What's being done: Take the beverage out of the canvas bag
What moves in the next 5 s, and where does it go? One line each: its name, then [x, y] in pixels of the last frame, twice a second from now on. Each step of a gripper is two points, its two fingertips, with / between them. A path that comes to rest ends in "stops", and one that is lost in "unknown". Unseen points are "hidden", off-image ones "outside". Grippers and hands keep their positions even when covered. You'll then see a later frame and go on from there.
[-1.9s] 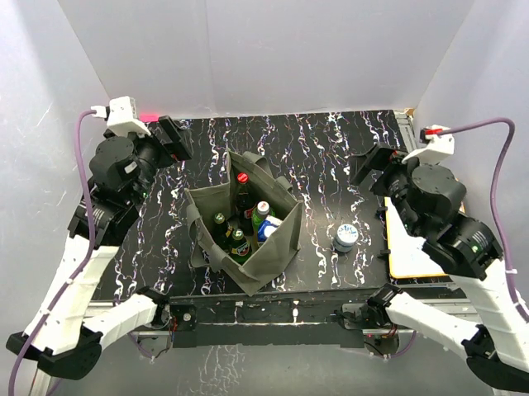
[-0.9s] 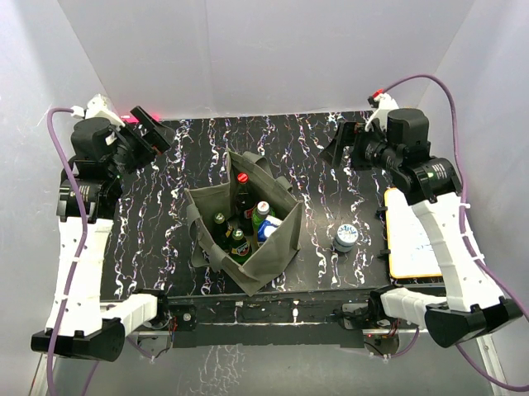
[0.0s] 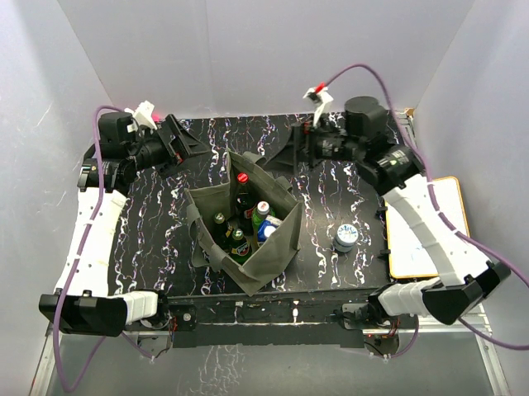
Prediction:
cola bottle with red cap: [245, 206] [245, 206] [245, 206] [245, 206] [245, 206] [245, 206] [245, 206] [245, 206] [245, 206] [245, 206] [243, 194]
robot's left gripper: [190, 164]/[209, 148] [198, 178]/[217, 164] [216, 191]/[240, 184] [202, 200]/[228, 198] [204, 194]/[213, 193] [208, 192]/[209, 192] [209, 191]/[210, 191] [210, 190]/[211, 190] stops
robot's right gripper: [263, 166]/[280, 156] [230, 194]/[251, 182] [235, 193]/[260, 182] [237, 197]/[262, 185] [235, 198]/[259, 185] [237, 197]/[260, 182] [233, 199]/[254, 182] [228, 193]/[246, 179] [232, 190]/[243, 182] [236, 189]/[245, 182] [234, 167]/[245, 163]

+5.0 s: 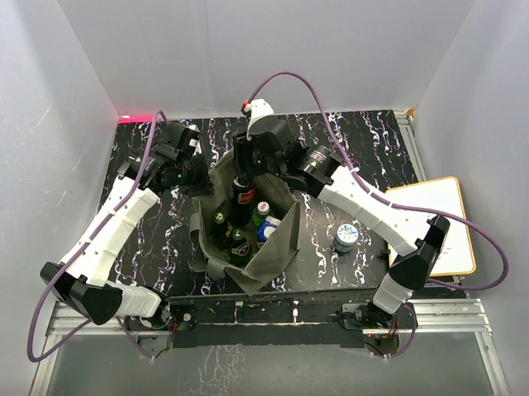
cola bottle with red cap: [243, 193] [251, 173] [269, 149] [271, 129] [264, 133] [266, 101] [274, 101] [304, 121] [325, 135] [335, 129] [338, 126]
robot's right gripper: [234, 163]/[245, 160] [254, 136]/[266, 137] [289, 99]/[301, 105] [307, 61]/[319, 69] [295, 78]/[304, 87] [302, 71]/[307, 82] [310, 67]/[315, 77] [332, 98]/[339, 105] [337, 94]/[346, 96] [338, 95]/[346, 95] [341, 93]/[352, 93]

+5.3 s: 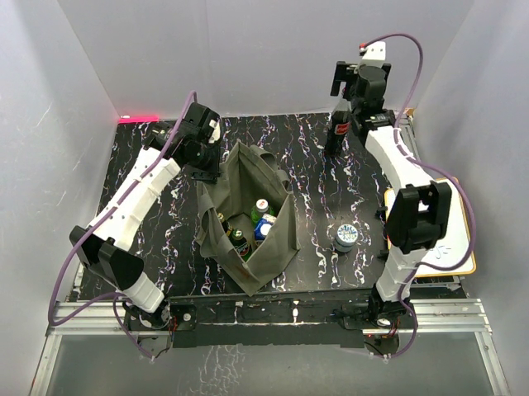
orange drink bottle with green top: [261, 220] [261, 220] [261, 220] [261, 220] hidden hidden hidden [259, 220] [253, 216] [268, 185] [308, 161]
robot's left gripper: [215, 180]/[216, 180] [218, 180]/[219, 180] [225, 183]/[225, 183] [225, 183]/[226, 183] stops
robot's right gripper: [341, 78]/[370, 80] [336, 144]/[364, 149] [310, 155]/[330, 152] [246, 199]/[265, 188] [252, 209]/[272, 197] [251, 219]/[271, 206] [251, 213]/[267, 203] [255, 210]/[264, 204] [252, 201]/[262, 196] [268, 157]/[280, 155] [332, 123]/[345, 124]

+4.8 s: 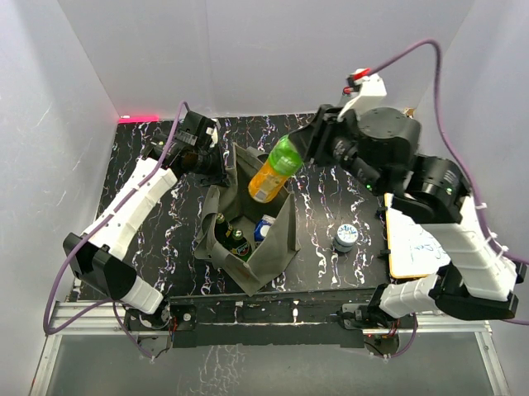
orange drink bottle with green top: [277, 168] [324, 176] [334, 192] [326, 169] [321, 151] [317, 137] [317, 133] [317, 133] [317, 133] hidden [317, 133]
robot's left gripper: [229, 184]/[230, 184] [229, 184]/[230, 184] [230, 185]/[231, 184] [230, 183]/[231, 183] [226, 180]/[227, 180] [226, 178]/[227, 178] [226, 178]/[227, 178] [228, 177]/[229, 177] [226, 171]/[235, 169] [198, 178]/[227, 171] [191, 190]/[223, 179]
robot's right gripper: [293, 133]/[306, 133] [362, 130]/[376, 132] [328, 178]/[341, 178] [331, 143]/[341, 144] [318, 109]/[327, 109] [319, 109]/[328, 110] [308, 109]/[333, 111] [320, 152]/[348, 154] [316, 168]/[343, 166] [252, 172]/[271, 162] [239, 241]/[250, 224]

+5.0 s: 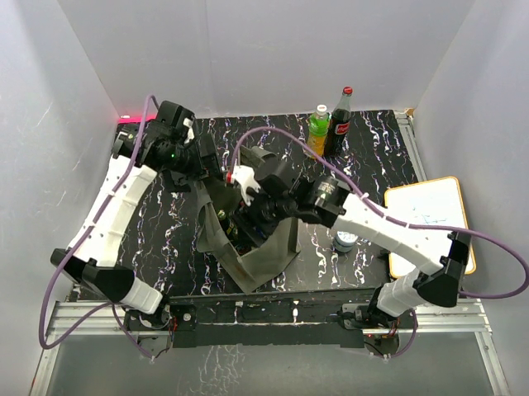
green glass bottle: [225, 228] hidden [224, 229] [224, 230] [224, 230] [224, 230] [225, 229] [227, 222] [227, 205] [244, 172] [281, 133]
robot's left gripper: [191, 190]/[223, 179] [195, 222]/[218, 212] [203, 222]/[216, 220] [208, 223]/[211, 223] [208, 223]/[209, 223] [206, 223]/[208, 223] [206, 221]/[208, 221] [206, 219]/[208, 219] stops
robot's right gripper: [239, 242]/[249, 225] [226, 260]/[238, 235] [231, 232]/[252, 204] [220, 220]/[235, 191] [218, 227]/[226, 199] [213, 223]/[217, 205] [218, 215]/[221, 207] [223, 199]/[229, 193] [227, 175]/[235, 172] [253, 140]/[262, 142] [309, 100]/[315, 107]

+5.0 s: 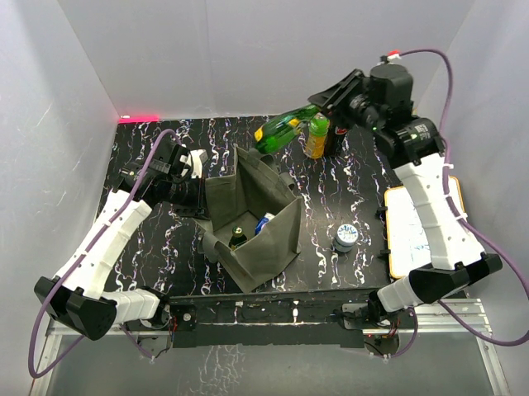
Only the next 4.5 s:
olive canvas bag: [249, 220] [249, 220] [249, 220] [252, 217] [253, 216] [254, 215] [255, 214] stops
green glass bottle: [283, 130] [327, 125] [340, 159] [345, 158] [332, 150] [330, 151] [329, 151] [329, 151] hidden hidden
robot's left gripper: [208, 216]/[209, 216] [207, 216]/[209, 216] [207, 216]/[208, 216] [205, 212]/[207, 212] [206, 210]/[207, 210] [207, 207]/[208, 207] [210, 204]/[211, 204] [215, 199]/[216, 199] stops
robot's right gripper: [312, 99]/[318, 106] [354, 108]/[358, 115] [359, 138]/[364, 144] [356, 137]/[364, 140] [335, 130]/[343, 130] [325, 130]/[351, 127] [330, 156]/[358, 157] [311, 146]/[335, 137] [262, 197]/[272, 166] [276, 230]/[275, 193]

